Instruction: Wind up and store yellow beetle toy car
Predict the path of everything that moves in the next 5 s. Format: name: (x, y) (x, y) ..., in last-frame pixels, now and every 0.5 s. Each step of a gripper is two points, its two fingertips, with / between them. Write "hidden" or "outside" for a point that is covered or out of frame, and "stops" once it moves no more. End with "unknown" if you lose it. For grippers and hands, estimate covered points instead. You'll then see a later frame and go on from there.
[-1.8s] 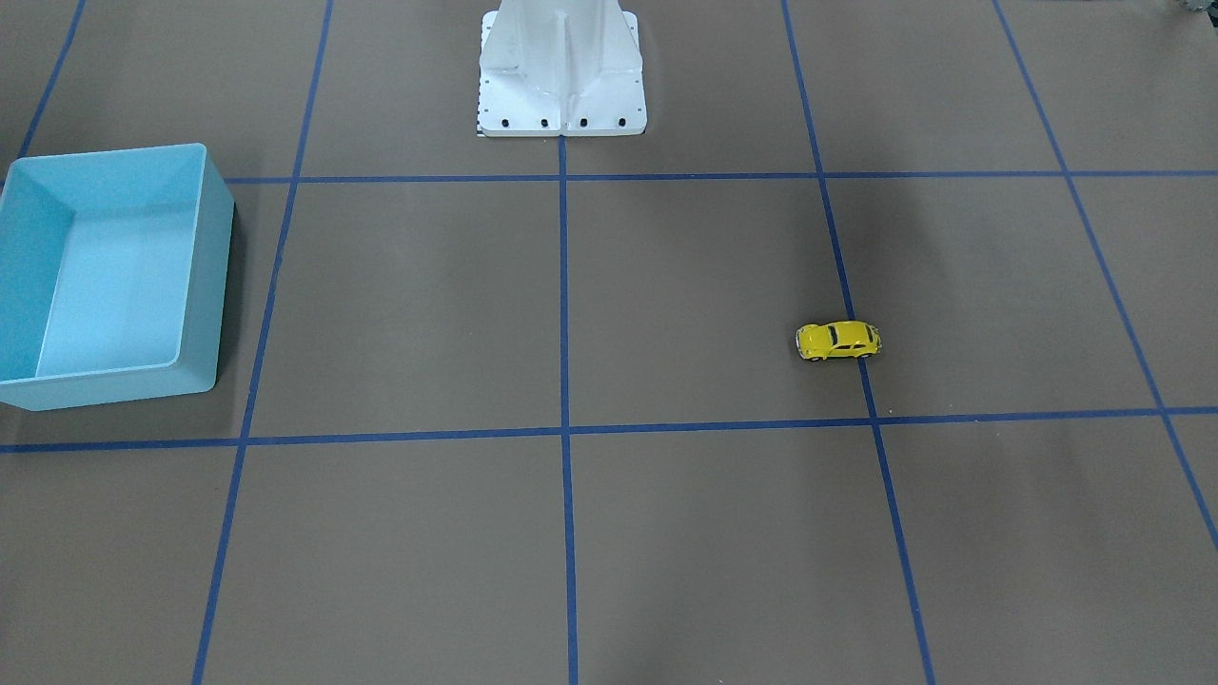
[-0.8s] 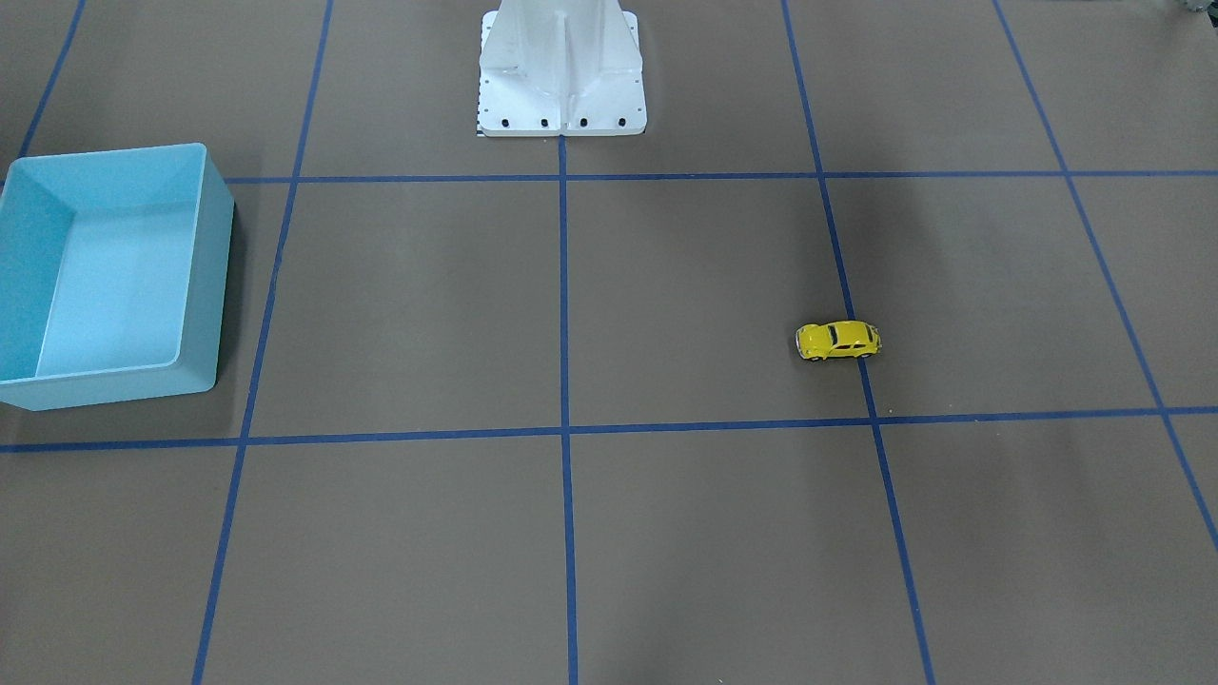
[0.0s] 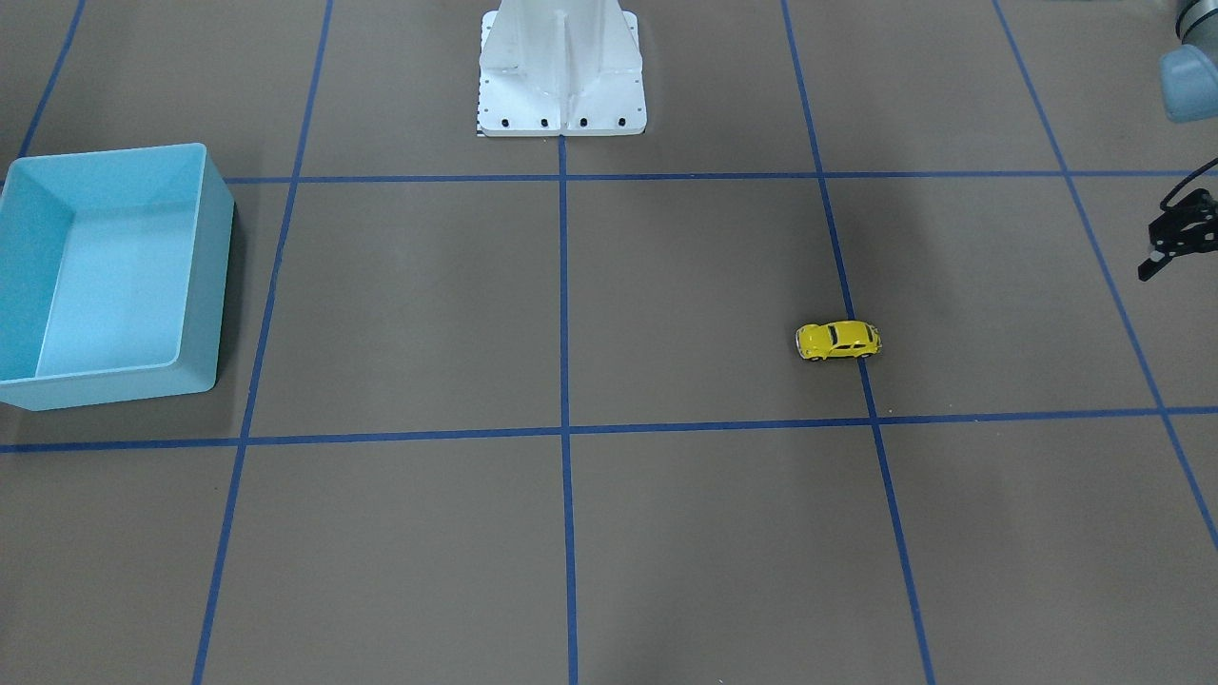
robot's left gripper: (1208, 314)/(1132, 280) (1074, 334)/(1010, 288) (944, 336)/(896, 282) (893, 332)/(858, 273) (877, 338)/(860, 280) (887, 336)/(874, 279) (876, 342)/(864, 285) (867, 361)/(858, 304) (855, 366)/(847, 307) stops

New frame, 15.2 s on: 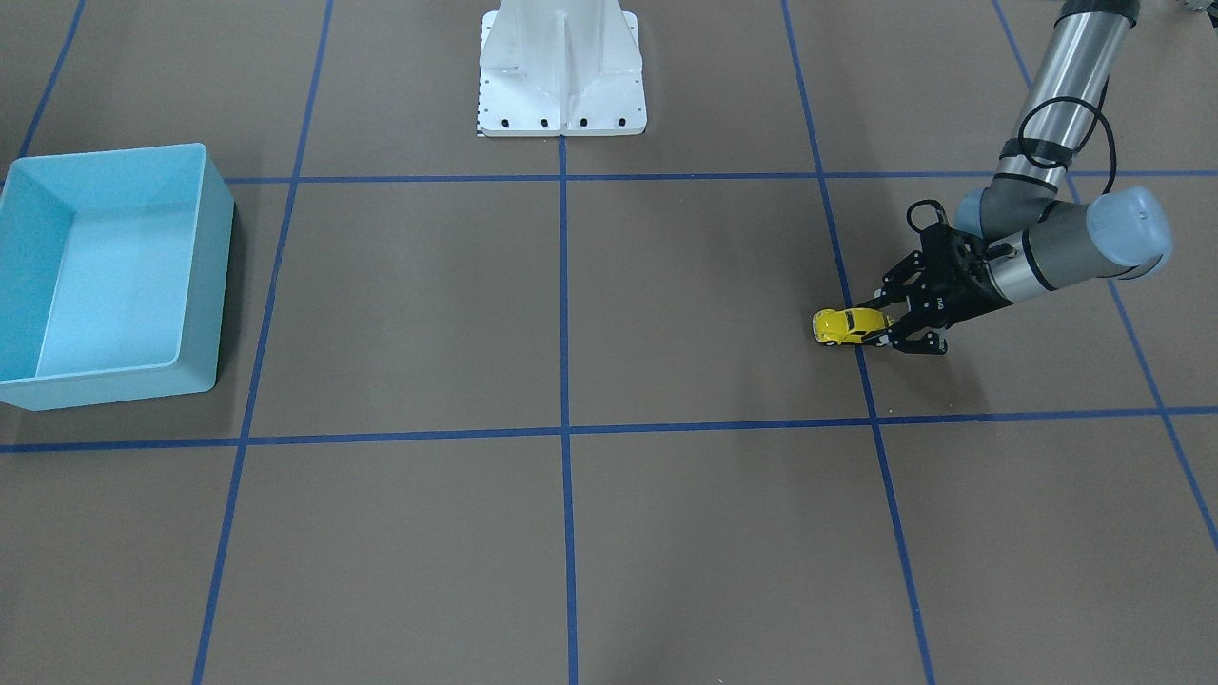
yellow beetle toy car: (851, 325) (859, 323) (871, 319) (836, 319) (764, 320) (692, 321) (654, 322) (636, 322) (622, 322) stops
robot's left gripper: (861, 338)/(858, 311) (871, 334)/(868, 307) (881, 332)/(877, 304) (893, 332)/(888, 303) (912, 341)/(903, 284) (915, 341)/(905, 285) (943, 357)/(925, 298) (1017, 374)/(981, 314) (1118, 362)/(1060, 316) (1183, 349)/(1116, 313) (1214, 316)/(1149, 287)
robot's right gripper: outside outside outside outside outside outside outside outside outside outside (5, 320)/outside

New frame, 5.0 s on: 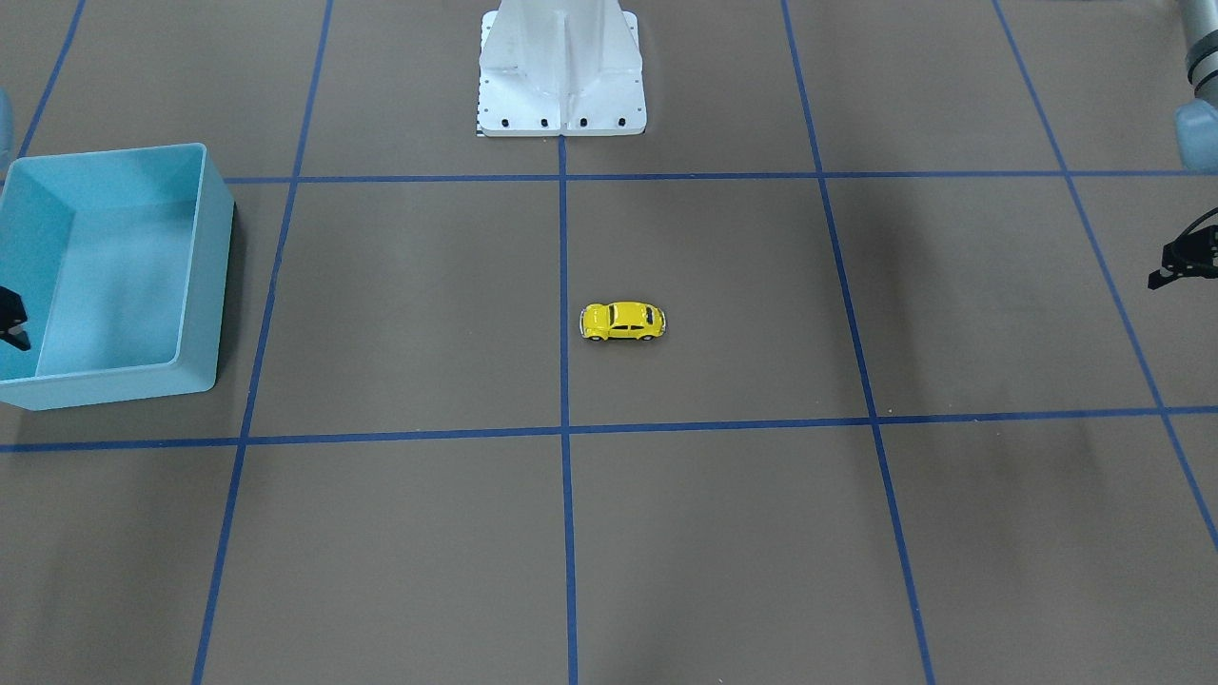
robot's right gripper: outside (178, 329)/(92, 380) (278, 313)/(210, 369) (380, 286)/(330, 347) (459, 245)/(423, 312) (492, 239)/(471, 306) (537, 262)/(528, 326) (579, 292)/(573, 357) (598, 294)/(595, 356) (616, 283)/(616, 342) (619, 278)/(620, 335)

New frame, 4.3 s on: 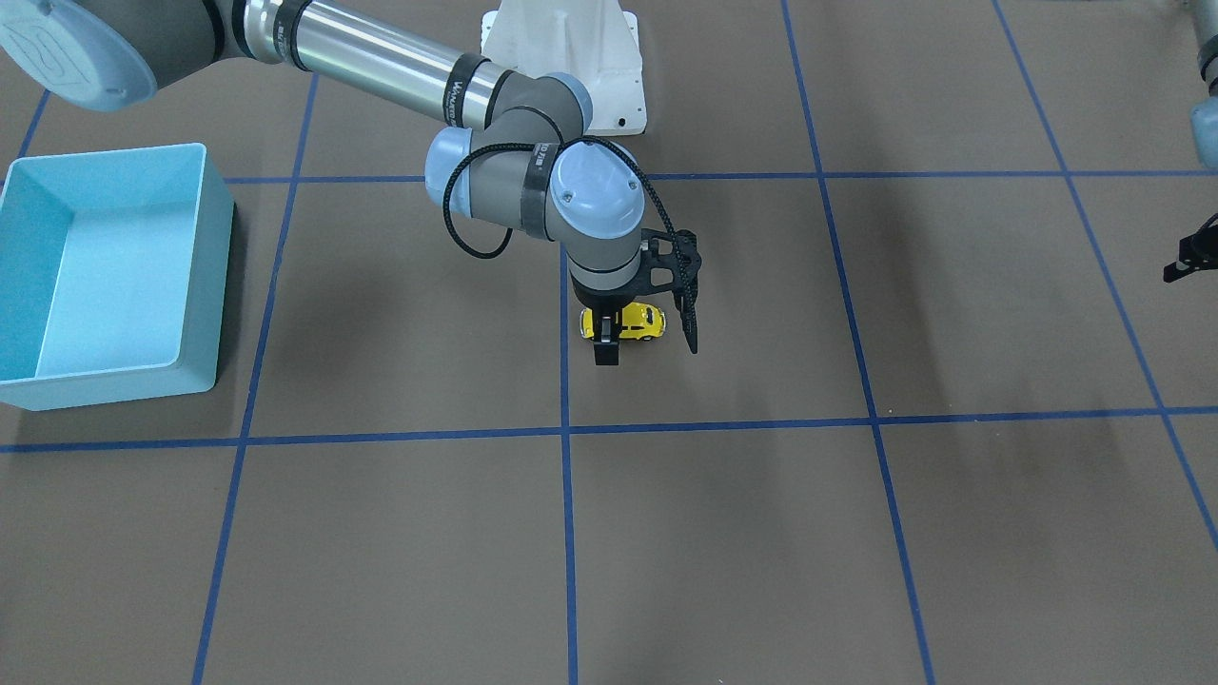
yellow beetle toy car: (622, 322) (622, 322) (622, 322) (622, 322) (601, 330) (581, 337) (535, 348) (442, 364) (349, 381) (258, 362) (167, 325)
robot's right gripper: (611, 287)/(609, 348) (621, 275)/(622, 333) (610, 288)/(611, 345) (603, 293)/(606, 345) (605, 302)/(607, 336) (591, 308)/(593, 340) (503, 343)/(502, 379) (399, 371)/(390, 411) (309, 356)/(292, 397) (197, 316)/(175, 356) (85, 284)/(62, 322)

